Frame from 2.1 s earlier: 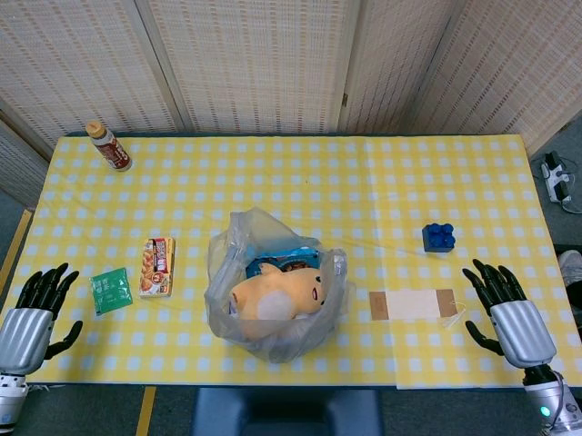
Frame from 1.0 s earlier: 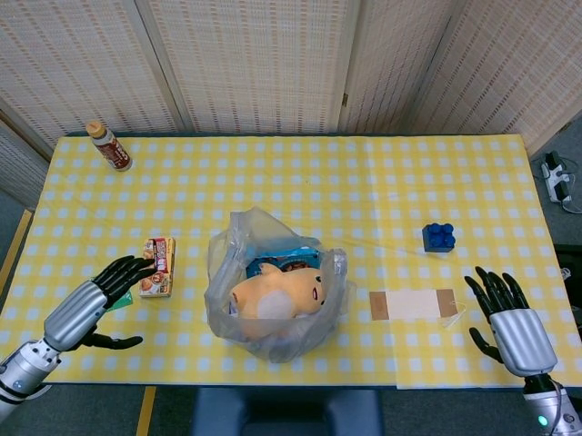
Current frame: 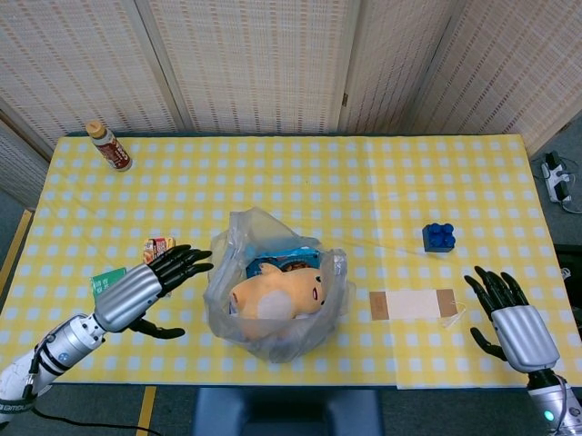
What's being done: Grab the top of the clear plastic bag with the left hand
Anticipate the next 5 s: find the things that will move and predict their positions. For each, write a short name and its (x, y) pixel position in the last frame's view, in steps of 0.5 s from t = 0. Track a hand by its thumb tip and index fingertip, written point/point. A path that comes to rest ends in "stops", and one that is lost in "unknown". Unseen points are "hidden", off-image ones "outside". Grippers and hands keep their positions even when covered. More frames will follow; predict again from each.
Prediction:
clear plastic bag: (276, 288) (277, 288) (280, 289) (281, 289) (279, 288) (280, 289) (283, 291) (286, 293) stops
left robot hand: (185, 332)/(214, 266) (199, 337)/(220, 272) (213, 344)/(239, 279) (221, 337)/(249, 276) (218, 332)/(241, 268) (222, 338)/(249, 274) (232, 351)/(273, 288) (243, 362)/(290, 294) (251, 364)/(301, 294) (258, 361)/(308, 286) (262, 359)/(316, 282)

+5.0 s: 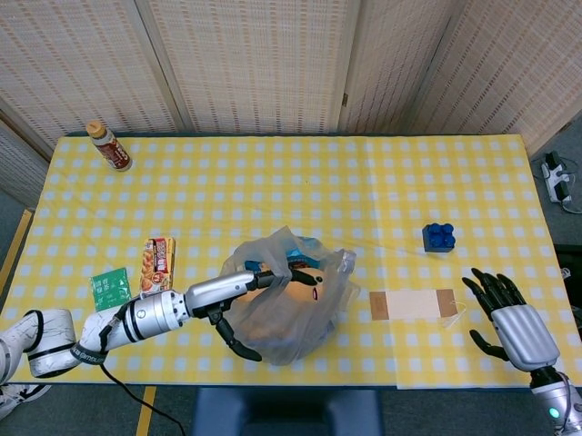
clear plastic bag: (287, 295) (287, 296) (289, 298) (292, 300) (295, 302) (298, 304) (300, 306) (302, 308) stops
left robot hand: (262, 359)/(316, 282) (280, 362)/(335, 289) (294, 362)/(355, 289) (305, 367)/(369, 295) (314, 376)/(378, 309) (318, 389)/(384, 328) (320, 403)/(390, 341) (329, 404)/(399, 337) (332, 410)/(404, 346) (331, 418)/(397, 365) (333, 425)/(381, 398)
right robot hand: (470, 331)/(462, 278) (472, 330)/(464, 277) (472, 329)/(465, 276) (474, 328)/(467, 275) (477, 326)/(471, 273) (480, 325)/(475, 271) (483, 324)/(479, 270) (486, 324)/(482, 269) (488, 323)/(485, 269) stops

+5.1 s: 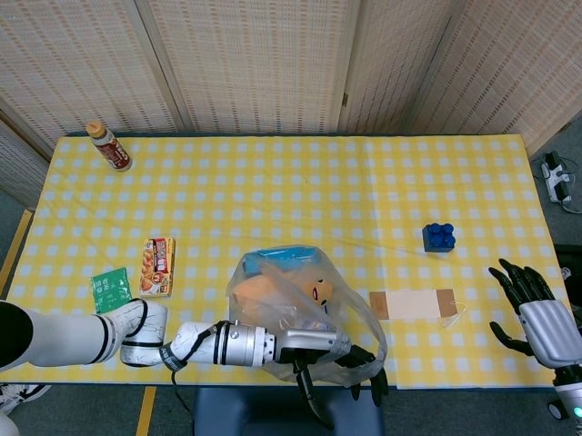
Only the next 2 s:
clear plastic bag: (301, 312) (298, 312) (290, 302) (280, 290) (281, 272)
blue snack package: (282, 263) (282, 262) (281, 259) (282, 259) (286, 251)
left robot hand: (333, 427)/(378, 405) (340, 419)/(343, 399) (344, 360)/(333, 354) (322, 301)/(307, 296) (308, 224)/(293, 222)
right robot hand: (491, 322)/(488, 268) (491, 322)/(488, 268) (487, 324)/(484, 270) (482, 327)/(478, 273) (480, 329)/(476, 275)

